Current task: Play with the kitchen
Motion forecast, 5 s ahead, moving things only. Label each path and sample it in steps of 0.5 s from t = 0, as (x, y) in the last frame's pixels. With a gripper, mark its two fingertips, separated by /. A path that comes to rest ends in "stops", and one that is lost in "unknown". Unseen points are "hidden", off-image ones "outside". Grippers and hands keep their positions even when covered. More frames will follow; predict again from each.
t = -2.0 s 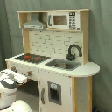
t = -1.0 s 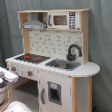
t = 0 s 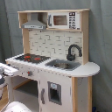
gripper: (10, 65)/(18, 68) (11, 60)/(19, 62) (13, 54)/(21, 56) (16, 49)/(24, 51) (19, 44)/(28, 46) (23, 41)/(32, 42) (28, 38)/(37, 39) (31, 34)/(40, 35) (35, 30)/(44, 31) (40, 28)/(49, 29) (46, 27)/(55, 28)

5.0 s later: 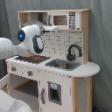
gripper: (46, 27)/(55, 28) (50, 27)/(59, 28) (46, 26)/(55, 27) (46, 25)/(55, 26) (46, 24)/(55, 25) (46, 24)/(56, 24) (46, 24)/(55, 25) (50, 25)/(50, 25) (50, 25)/(50, 25) (46, 25)/(55, 25) (47, 25)/(56, 25)

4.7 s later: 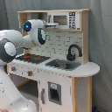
white toy microwave door: (64, 20) (64, 20) (64, 20) (63, 20) (63, 21) (62, 21) (62, 21) stops
gripper: (47, 26)/(55, 26) (49, 25)/(53, 25) (51, 25)/(51, 25) (50, 24)/(50, 24) (49, 25)/(49, 25) (48, 25)/(48, 25) (47, 25)/(47, 25) (46, 26)/(46, 26) (46, 26)/(46, 26) (44, 25)/(49, 26) (42, 23)/(52, 24)

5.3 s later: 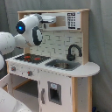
gripper: (42, 16)/(52, 17) (39, 15)/(50, 16) (35, 14)/(45, 16) (30, 13)/(41, 15) (26, 12)/(37, 16) (24, 12)/(35, 17) (22, 13)/(33, 19) (21, 16)/(32, 23) (22, 19)/(32, 26) (23, 22)/(33, 30) (27, 24)/(35, 34)

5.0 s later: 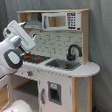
gripper: (27, 24)/(35, 34) (32, 23)/(39, 34) (33, 22)/(39, 33) (32, 23)/(38, 34) (33, 24)/(37, 36) (35, 26)/(38, 38) (36, 28)/(37, 40) (35, 27)/(36, 39) (34, 26)/(35, 38) (34, 24)/(35, 36) (37, 22)/(38, 33)

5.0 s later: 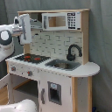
gripper: (37, 22)/(38, 33) (37, 19)/(38, 31) (36, 18)/(38, 29) (38, 23)/(38, 23) (43, 22)/(43, 22) (39, 21)/(39, 21) (46, 22)/(46, 22) (52, 23)/(52, 23) (52, 25)/(52, 25) (52, 27)/(52, 27) (51, 29)/(51, 29)

